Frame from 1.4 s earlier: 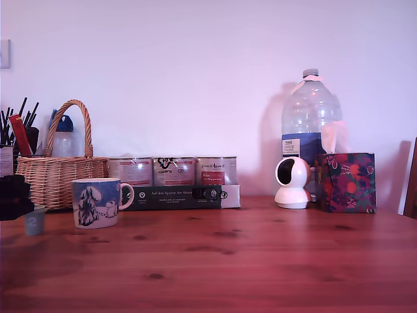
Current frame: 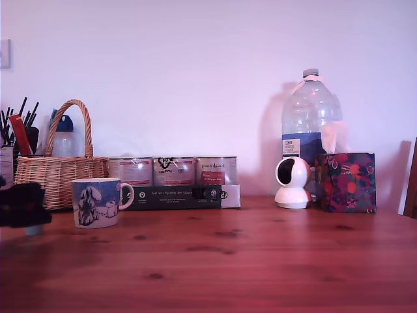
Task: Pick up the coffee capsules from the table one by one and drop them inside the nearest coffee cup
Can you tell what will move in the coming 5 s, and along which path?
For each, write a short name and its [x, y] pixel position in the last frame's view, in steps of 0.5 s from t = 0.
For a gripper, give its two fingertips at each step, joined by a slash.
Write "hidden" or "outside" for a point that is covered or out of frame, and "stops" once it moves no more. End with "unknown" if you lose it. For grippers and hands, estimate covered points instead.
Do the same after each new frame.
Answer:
light blue coffee capsule: [35, 220] hidden hidden [35, 220] [40, 217] [54, 192] [62, 168] [66, 137] [84, 138] [94, 145] [94, 158]
gripper: [21, 222]/[49, 219] [30, 224]/[57, 222] [29, 228]/[53, 227] [34, 227]/[47, 228] [40, 226]/[52, 227] [52, 204]/[63, 202] [62, 175]/[73, 172] [61, 150]/[72, 148] [81, 153]/[92, 152] [91, 151]/[101, 149] [90, 168]/[100, 167]

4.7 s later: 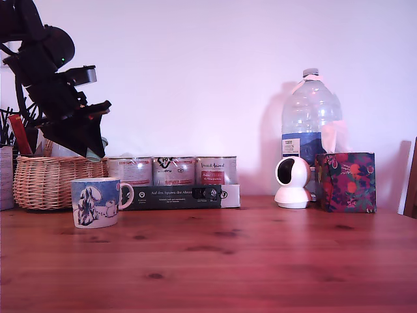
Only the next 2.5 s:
light blue coffee capsule: [96, 148] [93, 165] [92, 167] [94, 178] hidden hidden
gripper: [92, 158]/[102, 157] [88, 176]/[98, 175] [87, 178]/[97, 177] [84, 178]/[100, 175] [81, 176]/[108, 172] [91, 95]/[100, 91]

